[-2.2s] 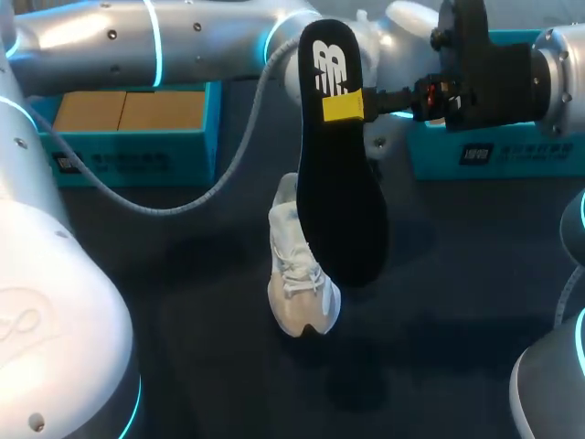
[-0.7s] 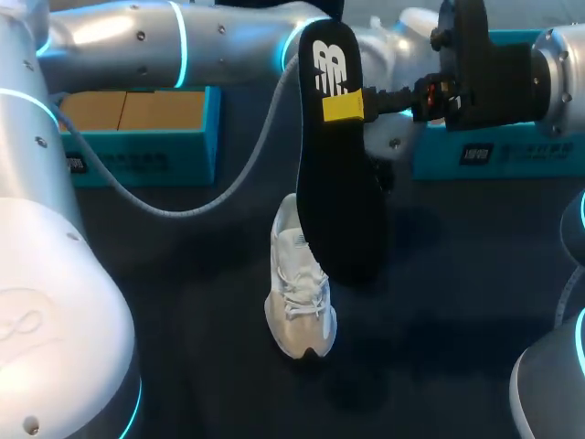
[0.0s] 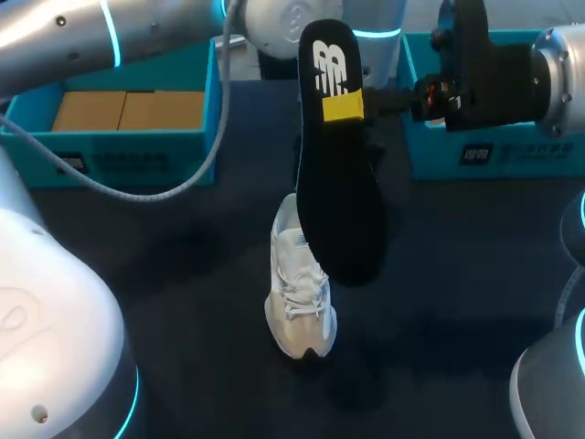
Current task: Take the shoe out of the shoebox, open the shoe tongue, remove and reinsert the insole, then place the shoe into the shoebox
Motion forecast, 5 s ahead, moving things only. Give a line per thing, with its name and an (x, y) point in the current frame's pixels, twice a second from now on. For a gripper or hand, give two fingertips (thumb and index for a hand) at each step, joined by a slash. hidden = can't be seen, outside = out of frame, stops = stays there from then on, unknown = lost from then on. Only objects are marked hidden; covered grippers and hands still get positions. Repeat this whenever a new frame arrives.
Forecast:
black and blue insole: (339, 159) (346, 149) (378, 127) (404, 113) (407, 126) (411, 129) (413, 128) (396, 118) (371, 122) (357, 129) (355, 129)
hand on the right: outside outside outside (345, 8)/(355, 21) outside outside (311, 2)/(317, 6) (300, 3)/(304, 8) stops
robot's left gripper: (353, 200)/(304, 201) (358, 184)/(308, 193) (355, 149)/(306, 172) (351, 118)/(310, 155) (340, 106)/(312, 152) (334, 99)/(318, 148) (335, 102)/(323, 150) (336, 101)/(328, 149) (344, 103)/(337, 141) (351, 113)/(348, 130) (353, 120)/(352, 123)
robot's right gripper: (323, 111)/(323, 111) (333, 98)/(333, 99) (375, 59)/(375, 60) (402, 49)/(402, 51) (405, 63)/(405, 65) (407, 61)/(407, 63) (415, 70)/(415, 71) (392, 65)/(392, 67) (362, 73)/(362, 75) (352, 78)/(352, 80) (349, 83)/(349, 85)

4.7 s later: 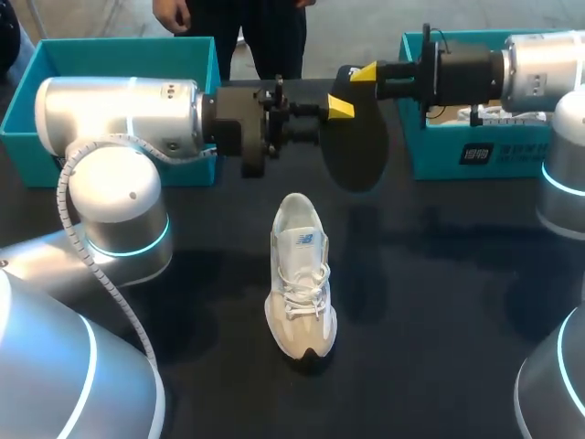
black and blue insole: (355, 131) (356, 127) (335, 126) (318, 124) (309, 121) (307, 118) (303, 110) (303, 110) (299, 103) (297, 99) (306, 104)
robot's left gripper: (353, 113)/(350, 128) (353, 121)/(353, 124) (334, 117)/(334, 120) (314, 111)/(314, 114) (307, 110)/(307, 113) (307, 109)/(307, 112) (304, 102)/(304, 106) (296, 106)/(296, 111) (295, 103)/(295, 107) (293, 100)/(293, 102) (302, 97)/(302, 97)
robot's right gripper: (351, 81)/(351, 82) (348, 80)/(349, 87) (355, 66)/(359, 110) (399, 78)/(395, 123) (423, 79)/(416, 122) stops

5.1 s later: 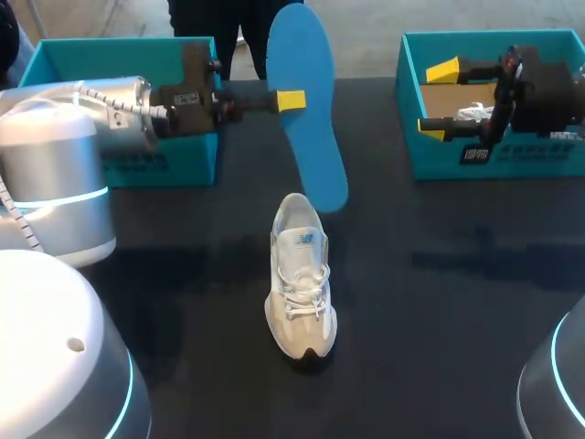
black and blue insole: (308, 105) (316, 121) (321, 129) (323, 126) stops
robot's left gripper: (304, 99)/(304, 98) (311, 105)/(311, 103) (314, 110)/(314, 107) (318, 106)/(317, 103) (319, 104)/(318, 101) stops
robot's right gripper: (426, 80)/(419, 123) (426, 80)/(418, 123) (411, 71)/(413, 117) (399, 49)/(414, 99) (376, 35)/(404, 85) (346, 23)/(389, 68) (330, 21)/(385, 59) (324, 25)/(386, 53) (307, 39)/(372, 52) (297, 50)/(363, 53) (298, 53)/(363, 56)

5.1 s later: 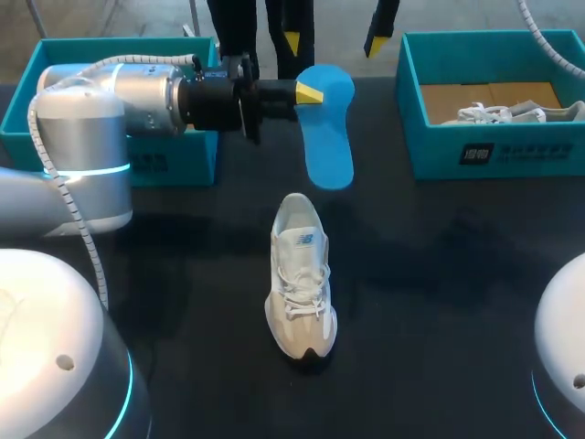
robot's right gripper: (298, 53)/(363, 56) (298, 53)/(363, 56) (298, 53)/(363, 56) (298, 53)/(363, 56) (313, 53)/(377, 60) (339, 62)/(399, 76) (367, 61)/(418, 82) (382, 59)/(422, 89) (393, 63)/(423, 96) (406, 78)/(425, 114) (411, 90)/(423, 128)

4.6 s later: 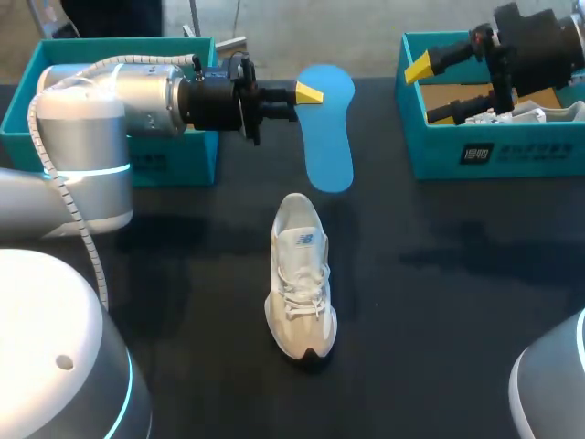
black and blue insole: (326, 126) (326, 126) (326, 126) (325, 124) (319, 110) (318, 95) (318, 86) (314, 77) (327, 72) (330, 86) (323, 91)
robot's left gripper: (322, 102)/(322, 99) (322, 102)/(322, 99) (322, 102)/(322, 99) (321, 102)/(321, 99) (318, 97)/(318, 95) (317, 87)/(318, 87) (314, 90)/(314, 91) (307, 84)/(307, 87) (310, 80)/(310, 84) (311, 85)/(311, 89) (316, 90)/(316, 94)

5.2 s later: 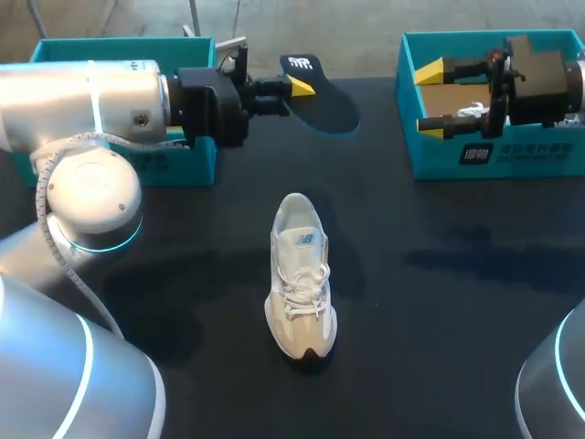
black and blue insole: (321, 97) (321, 97) (325, 101) (330, 105) (335, 108) (342, 106) (345, 105) (346, 105) (352, 99) (370, 85) (380, 76)
robot's left gripper: (312, 93)/(311, 96) (313, 95)/(312, 98) (311, 104)/(311, 107) (321, 104)/(321, 107) (331, 106)/(331, 109) (340, 103)/(340, 106) (342, 100)/(342, 103) (341, 101)/(341, 103) (339, 86)/(341, 118) (317, 80)/(317, 126) (285, 98)/(279, 152)
robot's right gripper: (413, 82)/(417, 124) (414, 82)/(417, 124) (407, 84)/(410, 126) (375, 95)/(378, 136) (358, 110)/(361, 136) (347, 111)/(350, 130) (343, 110)/(345, 127) (343, 119)/(344, 121) (347, 116)/(347, 118) (369, 105)/(370, 107) (379, 93)/(379, 94)

